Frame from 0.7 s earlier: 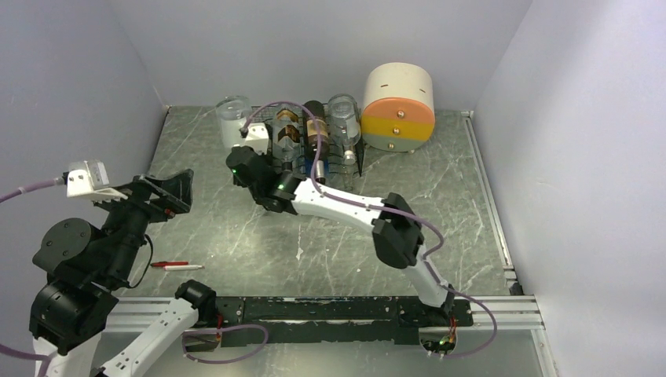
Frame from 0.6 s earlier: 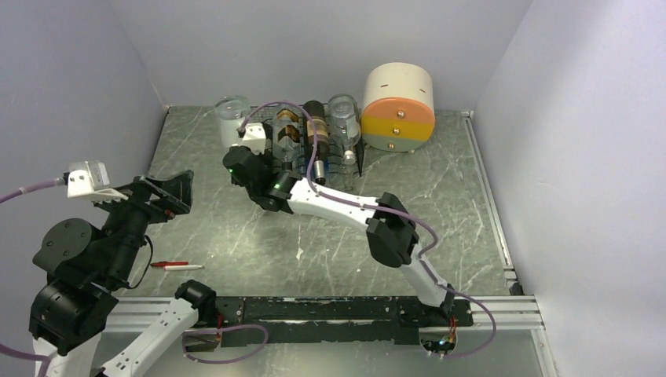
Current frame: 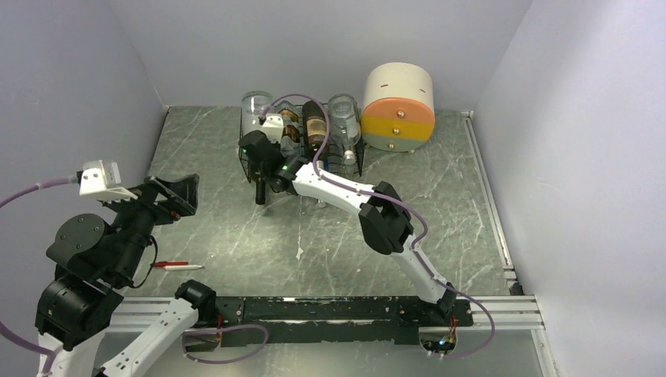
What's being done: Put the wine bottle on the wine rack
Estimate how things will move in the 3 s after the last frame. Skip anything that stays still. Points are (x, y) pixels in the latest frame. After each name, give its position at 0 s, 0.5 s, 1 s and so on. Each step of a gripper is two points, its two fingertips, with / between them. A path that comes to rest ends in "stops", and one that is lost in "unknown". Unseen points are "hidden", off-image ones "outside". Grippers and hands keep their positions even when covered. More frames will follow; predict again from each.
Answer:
robot's left gripper: (160, 180)/(195, 174) (163, 179)/(198, 173) (165, 179)/(201, 172) (171, 177)/(206, 172) (191, 185)/(225, 184) (184, 176)/(218, 177) (166, 171)/(202, 177)
robot's right gripper: (253, 155)/(262, 156) (249, 156)/(261, 157) (241, 144)/(262, 147) (246, 131)/(272, 135) (323, 178)/(349, 178) (397, 182)/(425, 187) (431, 170)/(460, 176)

